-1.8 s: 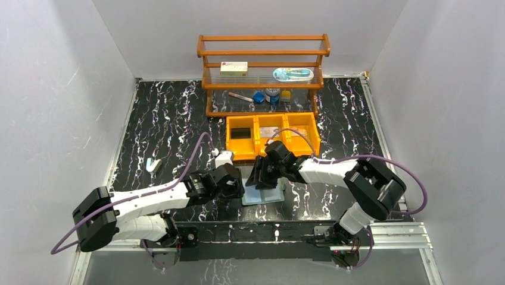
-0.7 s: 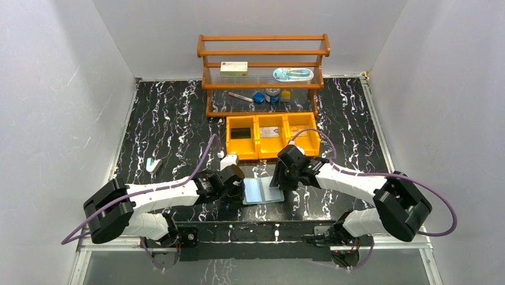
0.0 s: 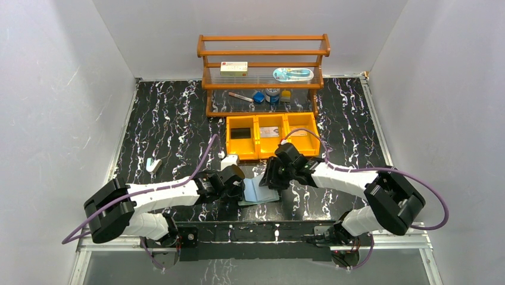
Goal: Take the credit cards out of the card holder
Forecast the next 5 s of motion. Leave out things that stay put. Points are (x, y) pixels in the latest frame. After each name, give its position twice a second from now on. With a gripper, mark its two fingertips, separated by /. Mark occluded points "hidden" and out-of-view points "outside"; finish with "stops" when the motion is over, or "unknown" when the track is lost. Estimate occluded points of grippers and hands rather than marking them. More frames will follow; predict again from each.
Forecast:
left gripper: (242, 198)/(242, 191) (242, 198)/(242, 191) (239, 198)/(239, 191) (236, 198)/(236, 191) (238, 199)/(238, 192) (238, 199)/(238, 192) (238, 199)/(238, 191) (245, 190)/(248, 183) (255, 191)/(258, 186) (254, 190)/(257, 186) (252, 187)/(256, 183)
right gripper: (260, 185)/(269, 189) (250, 185)/(260, 189) (245, 186)/(254, 189) (239, 187)/(249, 190) (240, 186)/(249, 190) (244, 179)/(253, 183) (246, 189)/(254, 191) (249, 186)/(256, 188) (266, 180)/(273, 183) (266, 187)/(272, 190) (267, 187)/(273, 190)

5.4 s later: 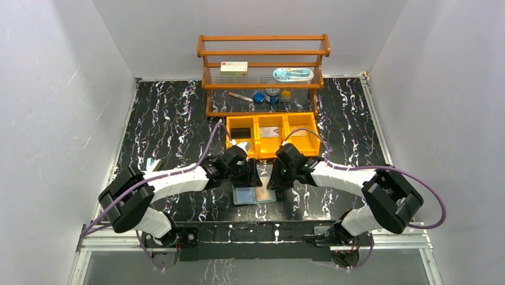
left gripper: (257, 187)/(262, 185) (254, 191)/(258, 188) (253, 191)/(257, 188) (254, 190)/(259, 187) (254, 191)/(259, 189) (252, 193)/(255, 190) (252, 193)/(256, 191) (252, 193)/(256, 191) (249, 194)/(253, 191) (247, 194)/(251, 192) (242, 193)/(246, 189)

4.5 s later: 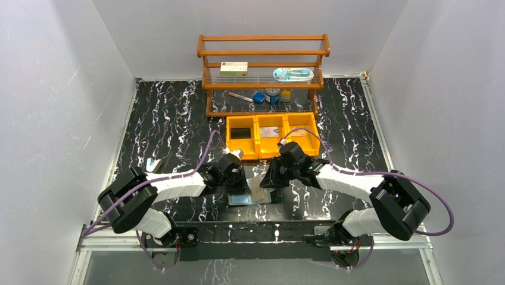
light blue card holder: (249, 191) (247, 191) (246, 191) (246, 191) (245, 191) (240, 192) (227, 197) (221, 199) (221, 199) (222, 199) (234, 195)
orange credit card: (258, 190) (256, 191) (255, 191) (253, 191) (250, 191) (246, 189) (231, 194) (226, 196) (226, 196) (226, 196) (232, 194)
left gripper: (247, 194)/(251, 192) (242, 193)/(246, 189) (237, 194)/(240, 189) (234, 197)/(238, 192) (234, 198)/(238, 194) (230, 199)/(234, 194) (220, 198)/(224, 193) (213, 198)/(217, 190) (211, 199)/(216, 190) (211, 200)/(216, 192) (216, 198)/(220, 191)
right gripper: (260, 185)/(266, 188) (259, 186)/(266, 189) (257, 187)/(265, 189) (254, 187)/(262, 189) (251, 185)/(259, 188) (240, 181)/(248, 184) (229, 185)/(236, 188) (225, 188)/(232, 189) (225, 188)/(231, 190) (225, 187)/(231, 190) (231, 186)/(238, 188)

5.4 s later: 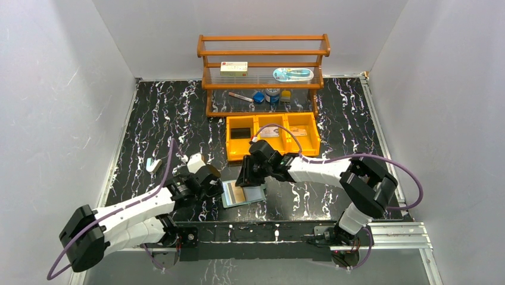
orange credit card: (238, 193) (238, 192) (238, 192) (240, 191) (242, 190) (242, 190) (241, 191) (241, 191) (244, 189) (250, 187) (251, 187)
left gripper: (219, 196)/(223, 190) (230, 194)/(235, 190) (226, 198)/(230, 194) (226, 198)/(230, 194) (226, 198)/(230, 194) (226, 198)/(230, 194) (226, 198)/(230, 194) (226, 198)/(230, 194) (226, 198)/(230, 194) (226, 197)/(230, 192) (229, 194)/(233, 188)
right gripper: (236, 185)/(243, 187) (239, 189)/(245, 190) (241, 192)/(246, 194) (244, 190)/(248, 192) (247, 189)/(250, 191) (245, 188)/(249, 191) (242, 187)/(246, 190) (242, 187)/(246, 189) (246, 185)/(249, 187) (251, 183)/(254, 185) (252, 183)/(255, 185)

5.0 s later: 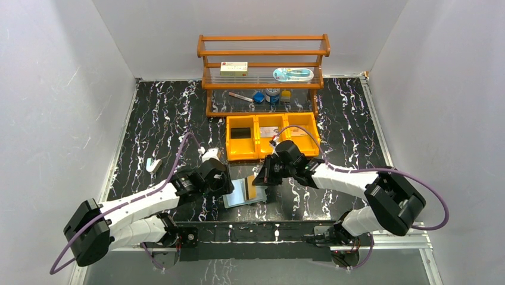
orange credit card: (251, 187) (257, 179) (255, 176) (254, 176) (254, 176) (254, 178) (271, 153) (290, 136) (301, 129) hidden hidden
left gripper: (229, 194)/(234, 188) (243, 180)/(247, 176) (249, 182)/(252, 179) (248, 182)/(251, 179) (247, 183)/(250, 179) (246, 183)/(249, 179) (236, 176)/(244, 170) (231, 173)/(238, 165) (229, 173)/(235, 164) stops
right gripper: (253, 183)/(255, 185) (259, 174)/(261, 176) (257, 172)/(259, 175) (256, 172)/(258, 175) (255, 173)/(257, 175) (254, 174)/(257, 177) (272, 151)/(274, 154) (292, 134)/(294, 138) (300, 128)/(302, 131) (296, 128)/(299, 131) (292, 128)/(295, 131)

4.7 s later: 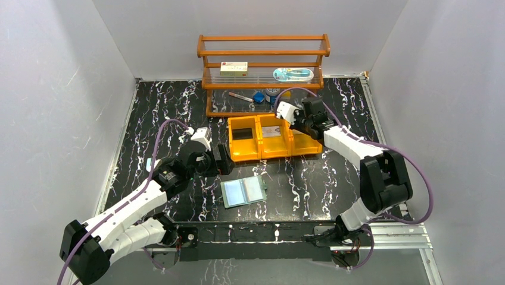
left gripper: (228, 174)/(234, 165) (227, 175)/(232, 166) (226, 176)/(232, 166) (226, 176)/(232, 167) (227, 177)/(234, 168) (230, 177)/(238, 170) (231, 182)/(238, 177) (232, 186)/(239, 183) (230, 190)/(238, 189) stops
right gripper: (294, 128)/(297, 131) (291, 128)/(293, 131) (290, 128)/(293, 131) (290, 127)/(293, 131) (285, 127)/(295, 136) (268, 155)/(278, 161) (255, 174)/(261, 179) (252, 184)/(256, 188) (252, 186)/(257, 190) (249, 186)/(254, 190) (248, 185)/(253, 188)

